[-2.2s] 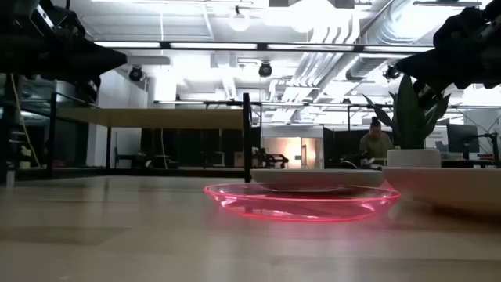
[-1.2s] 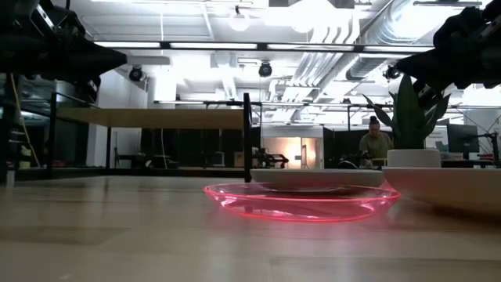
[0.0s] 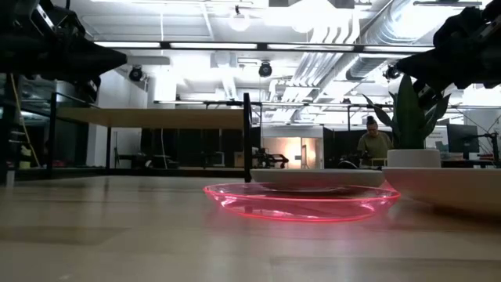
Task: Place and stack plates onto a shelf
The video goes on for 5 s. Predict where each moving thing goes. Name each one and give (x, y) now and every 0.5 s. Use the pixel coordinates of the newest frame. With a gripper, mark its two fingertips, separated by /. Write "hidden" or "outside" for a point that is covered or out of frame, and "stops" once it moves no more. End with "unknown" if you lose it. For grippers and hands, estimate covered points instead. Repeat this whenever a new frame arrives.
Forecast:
robot's right gripper: (398, 66)/(398, 66) (398, 66)/(398, 66) (398, 66)/(398, 66) (398, 66)/(398, 66) (398, 66)/(398, 66) (398, 66)/(398, 66) (399, 14)/(399, 14) (367, 42)/(367, 42) (342, 104)/(342, 104) (352, 152)/(357, 154) (351, 179)/(358, 180)

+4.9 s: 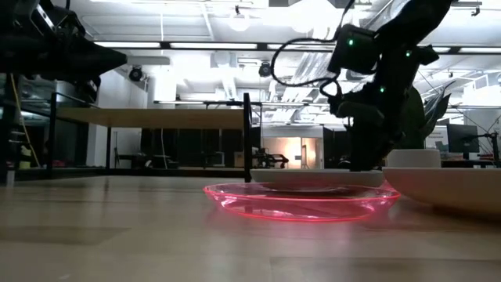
translucent pink plate: (301, 202) (298, 208) (296, 214) (294, 219) stops
white plate: (317, 179) (319, 180) (311, 143) (284, 70) (234, 83) (196, 95) (205, 103) (204, 102) (197, 102) stops
white plate: (471, 190) (477, 191) (482, 191) stops
robot's right gripper: (351, 175)/(359, 177) (352, 180)/(353, 180) (337, 155)/(337, 156) (284, 65)/(284, 65) (234, 32)/(234, 32) (233, 92)/(233, 92) (238, 98)/(238, 98) (238, 98)/(239, 98) (228, 92)/(235, 96) (208, 80)/(209, 80) (208, 104)/(208, 104)

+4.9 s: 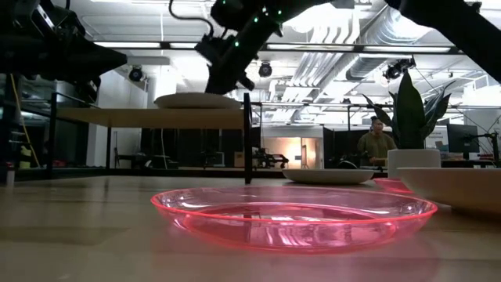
robot's right gripper: (206, 102)/(206, 102) (225, 113)/(225, 113) (229, 105)/(229, 105) (258, 67)/(258, 67) (310, 62)/(310, 62) (324, 49)/(324, 49) (337, 98)/(337, 99) (377, 167)/(391, 162) (376, 191)/(393, 184) (392, 190)/(393, 189) (368, 155)/(368, 155)

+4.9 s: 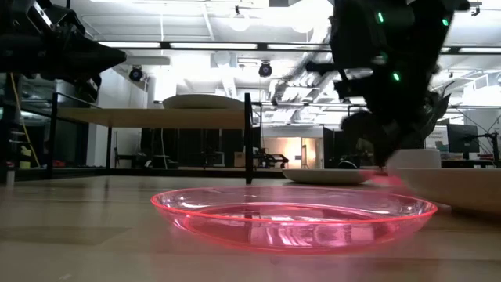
robot's right gripper: (377, 164)/(377, 164) (357, 137)/(357, 137) (370, 174)/(379, 171) (350, 175)/(368, 171) (350, 186)/(364, 183) (356, 189)/(370, 186) (359, 190)/(372, 186) (368, 188)/(368, 188) (360, 140)/(360, 140) (393, 140)/(393, 140) (430, 167)/(437, 166)

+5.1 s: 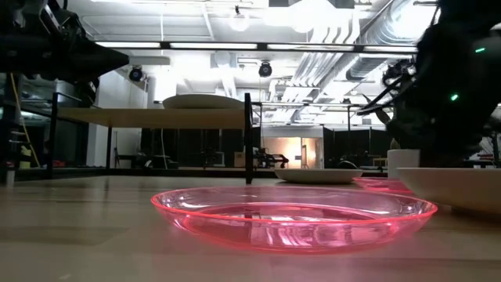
translucent pink plate: (402, 186) (389, 186) (381, 186) (393, 186) (402, 186) (399, 187) (378, 175) (320, 116) (261, 56) (197, 48) (150, 73)
robot's left gripper: (128, 59)/(128, 59) (128, 60)/(128, 60) (128, 60)/(128, 60) (128, 60)/(128, 60) (128, 60)/(128, 60) (128, 60)/(128, 60) (128, 60)/(128, 60) (126, 37)/(126, 37) outside outside outside
robot's right gripper: (421, 176)/(424, 176) (359, 177)/(359, 177) (412, 162)/(412, 162) (409, 169)/(416, 172) (434, 178)/(450, 180) (418, 183)/(433, 190) (415, 177)/(415, 177) (373, 103)/(373, 103) (306, 32)/(306, 32) (219, 42)/(219, 42) (176, 69)/(176, 69)

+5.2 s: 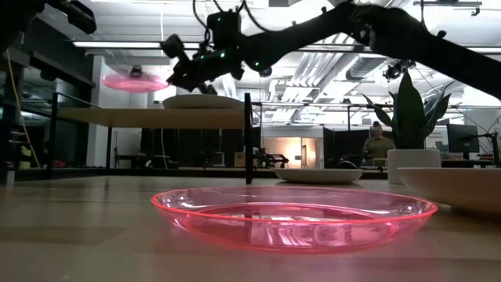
translucent pink plate: (136, 82) (127, 93) (118, 103) (114, 107) stops
robot's right gripper: (168, 79)/(168, 79) (169, 87)/(169, 87) (164, 87)/(170, 95) (180, 60)/(187, 67) (262, 59)/(269, 59) (323, 121)/(328, 124) (318, 161)/(320, 157) (307, 174)/(311, 170) (294, 162)/(298, 159) (306, 168)/(310, 165) (312, 185)/(316, 181)

